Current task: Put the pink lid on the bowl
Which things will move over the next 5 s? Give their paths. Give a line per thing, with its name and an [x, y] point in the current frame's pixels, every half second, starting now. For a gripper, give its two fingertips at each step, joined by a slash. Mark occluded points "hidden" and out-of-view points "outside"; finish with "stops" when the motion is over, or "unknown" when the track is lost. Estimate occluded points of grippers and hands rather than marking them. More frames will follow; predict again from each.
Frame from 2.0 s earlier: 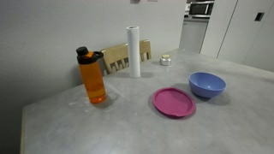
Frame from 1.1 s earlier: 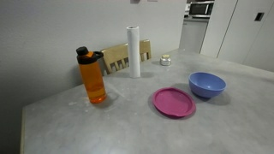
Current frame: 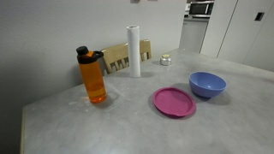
gripper: outside outside outside [244, 22]/[221, 18] [193, 49]/[167, 48] [181, 68]/[159, 69] [179, 74]/[159, 76] [173, 79]/[152, 82] [168, 87]/[149, 93] [167, 86]/[150, 93] [168, 89]/[152, 95]

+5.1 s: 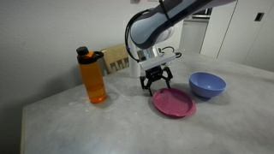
pink lid: [174, 102] [174, 102] [174, 102] [174, 102] [174, 102] [174, 102] [174, 99] [176, 100] [182, 91] [190, 81] [195, 77]
gripper: [168, 88]/[152, 95] [170, 92]/[152, 97] [167, 95]/[149, 96] [166, 95]/[148, 96] [166, 94]/[151, 94] [163, 94]/[154, 94] [157, 94]/[155, 94] [158, 95]/[156, 94] [165, 96]/[163, 96] [170, 82]/[168, 84] [175, 73]/[173, 74]

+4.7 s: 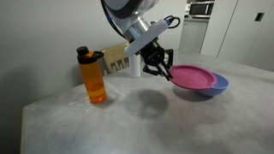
pink lid: [193, 77] [196, 76] [203, 79] [210, 81] [214, 80] [218, 78] [218, 76] [218, 77] [218, 78] [216, 79] [216, 80]
gripper: [171, 78]/[169, 79] [177, 73]/[175, 74] [183, 79]/[181, 81] [197, 82]/[194, 84] [196, 77]/[194, 78] [201, 76]/[198, 77] [202, 71]/[199, 72] [199, 74]/[197, 75] [200, 75]/[198, 76] [196, 77]/[194, 78] [197, 80]/[195, 81]

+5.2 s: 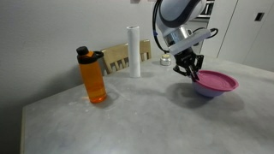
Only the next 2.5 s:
gripper: [197, 80]/[195, 81] [198, 78]/[196, 79] [199, 78]/[197, 79] [202, 76]/[194, 80] [200, 68]/[181, 77] [197, 57]/[182, 69]

